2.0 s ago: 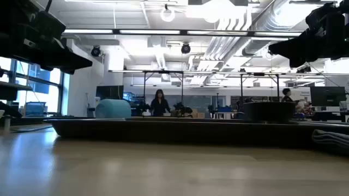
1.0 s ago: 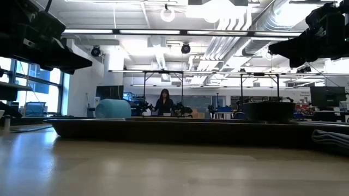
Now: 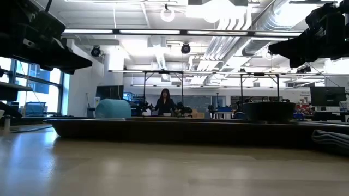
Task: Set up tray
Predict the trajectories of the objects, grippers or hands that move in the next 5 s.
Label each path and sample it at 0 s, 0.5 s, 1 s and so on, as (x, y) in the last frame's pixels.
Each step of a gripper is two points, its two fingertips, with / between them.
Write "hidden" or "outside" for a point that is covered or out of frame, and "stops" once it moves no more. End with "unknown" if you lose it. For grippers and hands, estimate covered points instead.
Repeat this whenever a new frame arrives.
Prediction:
robot's left gripper: (91, 65)/(88, 64) (91, 65)/(88, 64) (91, 65)/(88, 64) (94, 55)/(91, 53) (99, 52)/(100, 48) (100, 48)/(100, 42) (98, 24)/(96, 18) (101, 0)/outside outside outside (87, 9)/(87, 5)
robot's right gripper: (268, 49)/(268, 49) (268, 49)/(268, 49) (268, 49)/(268, 49) (268, 49)/(268, 49) (268, 49)/(268, 49) (268, 49)/(268, 49) (272, 20)/(272, 20) (276, 13)/(276, 13) outside outside outside

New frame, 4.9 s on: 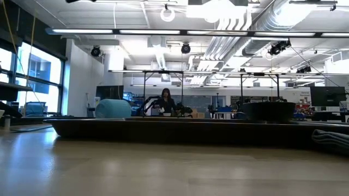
beige plate: (2, 114) (2, 114) (2, 114) (2, 114) (2, 114) (4, 118) (5, 83) (53, 41) (132, 38) (192, 66) (213, 96)
robot's left gripper: (95, 4)/outside (67, 40)/(63, 30) (33, 77)/(12, 65) outside outside outside outside (29, 68)/(28, 67) (121, 68)/(122, 67) (143, 92)/(143, 91) (165, 99)/(166, 99)
robot's right gripper: outside outside outside outside outside outside outside outside outside outside (225, 1)/(225, 1)

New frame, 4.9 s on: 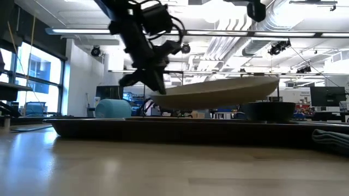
beige plate: (215, 94) (204, 106) (196, 109) (213, 100) (225, 105) (235, 115) (238, 118) (239, 119) stops
black bowl: (269, 112) (269, 112) (269, 112) (269, 112) (269, 112) (269, 112) (269, 112) (269, 112) (269, 112) (270, 112) (265, 102)
robot's left gripper: (164, 97)/(165, 97) (159, 102)/(160, 102) (144, 106)/(145, 106) (165, 100)/(167, 99) (173, 103)/(176, 101) (173, 103)/(180, 98) (165, 96)/(173, 89) (174, 34)/(177, 29) outside outside outside
robot's right gripper: (224, 2)/(224, 2) (226, 0)/(226, 0) (232, 10)/(232, 10) (236, 9)/(236, 9) (238, 10)/(238, 10) (239, 10)/(239, 10) (249, 43)/(250, 44) (245, 80)/(252, 81) (246, 98)/(254, 99) (250, 108)/(253, 108) (252, 104)/(253, 104)

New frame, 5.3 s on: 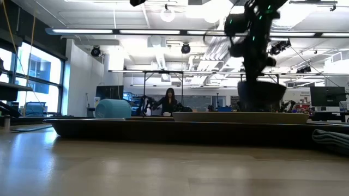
black bowl: (261, 94) (244, 71) (243, 92) (240, 97) (238, 100) stops
robot's left gripper: outside outside outside outside outside outside (124, 7)/(124, 6) (126, 33)/(131, 27) (137, 24)/(141, 14) (135, 9)/outside outside
robot's right gripper: (249, 84)/(249, 84) (234, 56)/(234, 56) (222, 77)/(223, 77) (210, 85)/(213, 87) (200, 84)/(208, 88) (195, 51)/(207, 61) (204, 11)/(212, 23) (242, 15)/(247, 24) outside/(302, 9) outside outside

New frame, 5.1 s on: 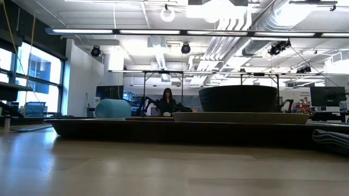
grey cloth napkin: (335, 142) (335, 142) (337, 141) (341, 142) (342, 143) hidden (285, 20) (251, 8) (243, 8) (249, 8) (206, 15)

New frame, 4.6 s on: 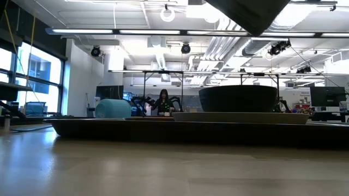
grey cloth napkin: (251, 8) (195, 16) (140, 25) (105, 44) (126, 79) (125, 92) (127, 97) (128, 101) (130, 106) (132, 106) (134, 107)
robot's left gripper: outside outside outside (104, 30)/(103, 30) (122, 67)/(123, 66) (122, 85)/(123, 84) (116, 90)/(116, 90) (120, 79)/(121, 79) (128, 108)/(128, 108) (116, 79)/(116, 79) (135, 109)/(136, 109)

